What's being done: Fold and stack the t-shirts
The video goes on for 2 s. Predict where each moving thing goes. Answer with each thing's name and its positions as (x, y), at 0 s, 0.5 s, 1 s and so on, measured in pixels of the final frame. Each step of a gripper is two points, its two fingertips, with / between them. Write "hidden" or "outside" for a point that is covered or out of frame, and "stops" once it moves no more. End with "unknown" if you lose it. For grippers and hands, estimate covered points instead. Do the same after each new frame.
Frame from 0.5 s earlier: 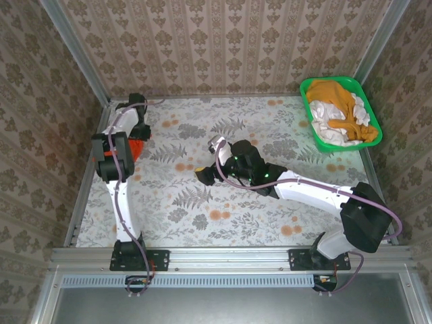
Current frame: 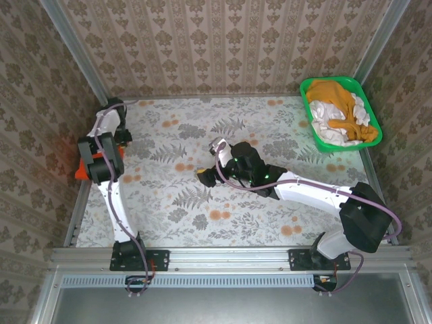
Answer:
robot's left gripper: (117, 149)/(120, 148) (109, 148)/(130, 142) (121, 157)/(145, 152) (133, 155)/(155, 155) (134, 155)/(156, 155)
robot's right gripper: (199, 171)/(216, 154) (202, 168)/(220, 151) (260, 145)/(285, 139) (294, 151)/(318, 152) (289, 150)/(312, 150)

